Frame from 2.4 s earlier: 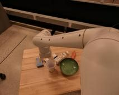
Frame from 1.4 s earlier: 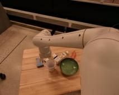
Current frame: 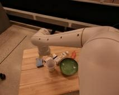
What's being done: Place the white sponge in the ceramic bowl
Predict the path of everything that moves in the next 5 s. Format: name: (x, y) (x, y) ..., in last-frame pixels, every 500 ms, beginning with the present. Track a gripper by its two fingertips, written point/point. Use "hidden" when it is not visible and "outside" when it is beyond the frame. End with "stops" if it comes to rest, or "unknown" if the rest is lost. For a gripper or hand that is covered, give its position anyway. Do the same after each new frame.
robot's right gripper: (41, 60)/(52, 58) (33, 55)/(43, 51) (33, 55)/(44, 51) (33, 58)/(43, 55) (32, 62)/(41, 57) (34, 61)/(42, 57) (35, 62)/(43, 57) (38, 62)/(46, 57) (38, 60)/(45, 56) (35, 61)/(42, 57) (33, 63)/(40, 59)

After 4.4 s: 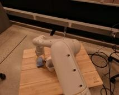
blue-grey sponge: (40, 62) (40, 62) (40, 62) (39, 64) (42, 60) (49, 58) (56, 60) (59, 64) (61, 67) (66, 70) (67, 67)
white paper cup: (51, 65) (51, 65) (51, 65) (51, 65) (51, 65) (52, 66) (55, 72) (57, 78) (59, 79) stops
robot's right gripper: (36, 61)/(43, 57) (33, 63)/(41, 58) (35, 62)/(37, 61) (38, 61)/(38, 61) (41, 57)/(42, 57) (48, 54)/(49, 53) (58, 55)/(59, 55) (60, 60)/(60, 60) (61, 62)/(62, 62) (67, 65)/(68, 64) (67, 62)/(68, 62)

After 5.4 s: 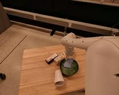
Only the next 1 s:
robot's right gripper: (70, 59)/(71, 59) (67, 59)/(73, 58) (64, 60)/(76, 58)

